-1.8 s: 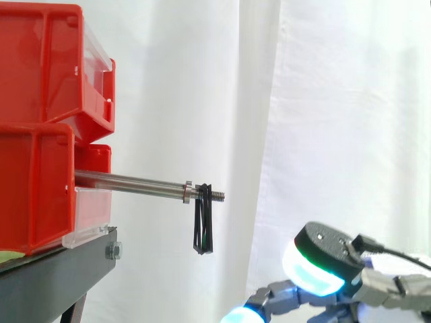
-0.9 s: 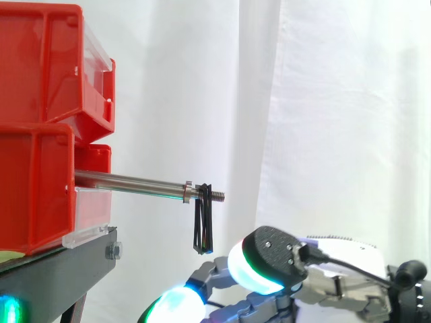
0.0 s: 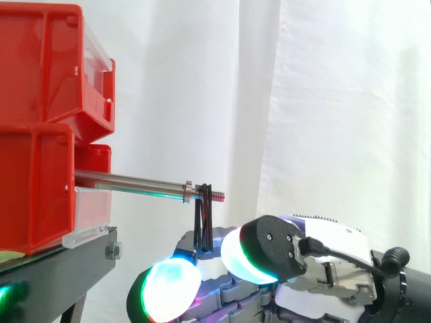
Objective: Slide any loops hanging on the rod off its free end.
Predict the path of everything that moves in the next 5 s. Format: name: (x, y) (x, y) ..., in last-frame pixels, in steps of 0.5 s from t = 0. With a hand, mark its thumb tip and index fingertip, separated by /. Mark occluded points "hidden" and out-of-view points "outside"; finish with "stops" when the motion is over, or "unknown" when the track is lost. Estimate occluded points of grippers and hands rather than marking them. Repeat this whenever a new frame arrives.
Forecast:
five-fingered robot hand: (227, 250)/(166, 297) (219, 231)/(164, 273) (213, 224)/(162, 263) (209, 240)/(159, 277) (205, 229)/(154, 264) (204, 220)/(153, 256) (208, 223)/(157, 260) (211, 219)/(161, 256) (207, 221)/(165, 255) (204, 223)/(169, 254) (201, 223)/(174, 252)

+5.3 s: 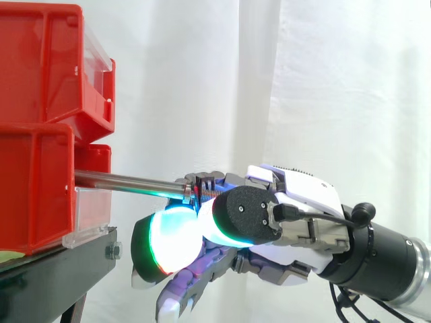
black rubber bands: (203, 213) (213, 226) (259, 226) (287, 229) (300, 222) (310, 209) (316, 193) (322, 179) (325, 175) (334, 176) (349, 181)
five-fingered robot hand: (203, 220)/(177, 248) (215, 235)/(189, 267) (265, 232)/(241, 265) (297, 233)/(273, 268) (311, 228)/(284, 260) (321, 215)/(291, 244) (328, 197)/(299, 226) (333, 179)/(306, 209) (328, 166)/(305, 199) (333, 157)/(314, 197) (347, 152)/(331, 203)

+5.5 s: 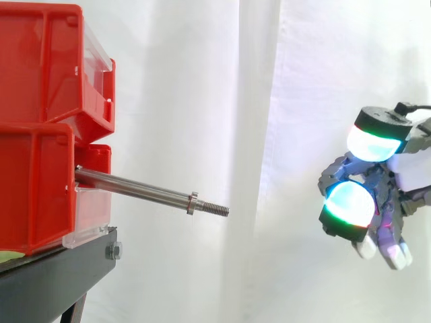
black rubber bands: (365, 187) (358, 180) (353, 180) (341, 190) (341, 189) (345, 184) (347, 182) (352, 181) (358, 177) hidden hidden
five-fingered robot hand: (361, 147)/(349, 209) (349, 137)/(340, 192) (337, 145)/(335, 190) (330, 148)/(330, 201) (343, 173)/(330, 201) (344, 169)/(331, 194) (346, 165)/(333, 192) (350, 166)/(336, 189) (358, 163)/(348, 187) (380, 165)/(372, 188) (403, 166)/(397, 189)

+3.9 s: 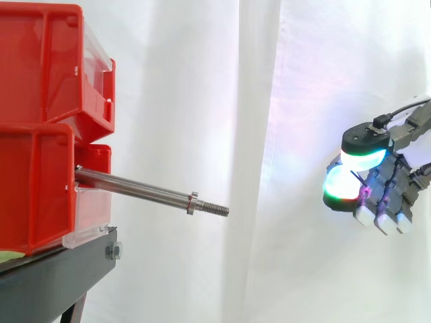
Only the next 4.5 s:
black rubber bands: (358, 177) hidden hidden hidden (377, 105) (374, 101) (369, 95) (366, 92) stops
five-fingered robot hand: (354, 163)/(343, 186) (376, 164)/(367, 188) (398, 166)/(392, 189) (409, 148)/(402, 174) (381, 106)/(368, 133) (368, 86)/(352, 114) (365, 80)/(347, 108) (363, 77)/(344, 105) stops

